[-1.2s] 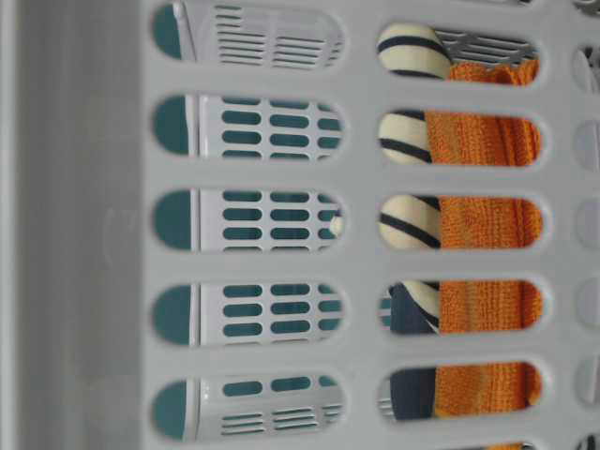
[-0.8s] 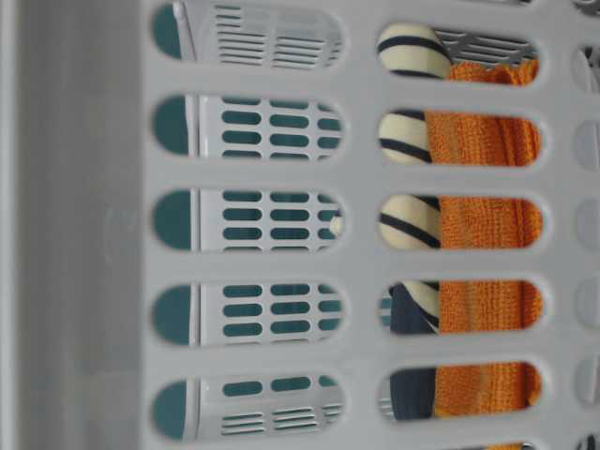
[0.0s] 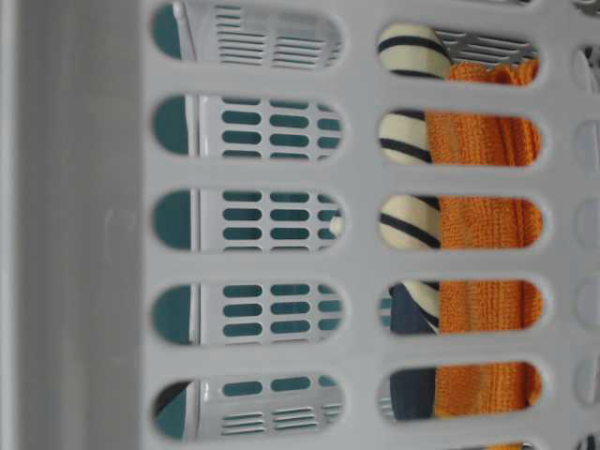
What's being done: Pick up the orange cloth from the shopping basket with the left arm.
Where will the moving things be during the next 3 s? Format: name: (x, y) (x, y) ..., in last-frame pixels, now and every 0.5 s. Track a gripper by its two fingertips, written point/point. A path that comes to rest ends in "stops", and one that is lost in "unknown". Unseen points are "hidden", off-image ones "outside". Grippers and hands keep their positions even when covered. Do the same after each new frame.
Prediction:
orange cloth: (493, 249) (494, 249) (494, 246) (488, 241) (256, 207) hidden hidden
left gripper: (216, 361)/(208, 369) (392, 260)/(384, 275) (507, 239)/(497, 272) (512, 239)/(506, 267) (262, 217)/(256, 244) outside outside

